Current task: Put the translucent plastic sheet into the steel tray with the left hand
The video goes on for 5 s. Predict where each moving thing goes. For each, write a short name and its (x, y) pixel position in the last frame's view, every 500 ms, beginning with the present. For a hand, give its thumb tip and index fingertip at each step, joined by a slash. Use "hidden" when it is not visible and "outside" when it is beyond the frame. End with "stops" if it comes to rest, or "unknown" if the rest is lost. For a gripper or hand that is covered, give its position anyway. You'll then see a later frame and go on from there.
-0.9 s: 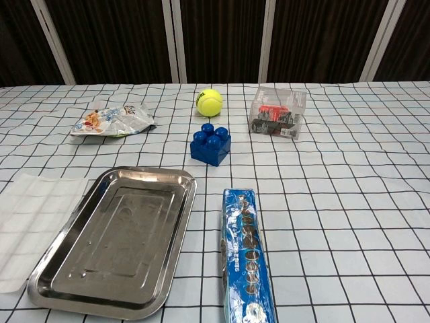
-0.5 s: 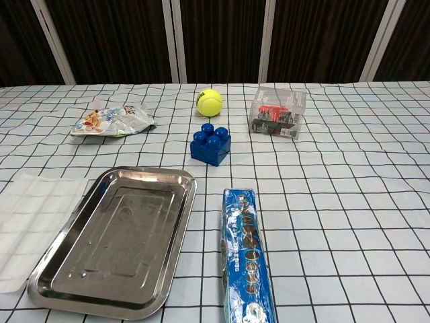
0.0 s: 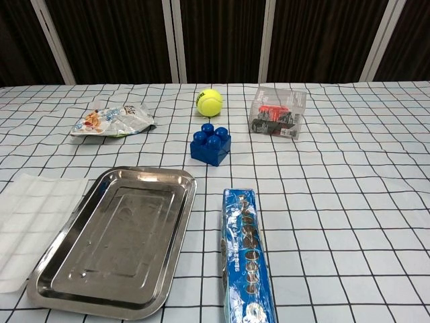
translucent white plastic sheet: (24, 227) (24, 227) (25, 226) (28, 223) (27, 219) (19, 151) (78, 183) (122, 223) (116, 229) (115, 234) (119, 236)
left five-fingered robot hand: outside outside outside outside outside outside outside (65, 232)/(71, 228) (56, 239)/(62, 236) (48, 246)/(67, 238) (27, 250)/(86, 214)

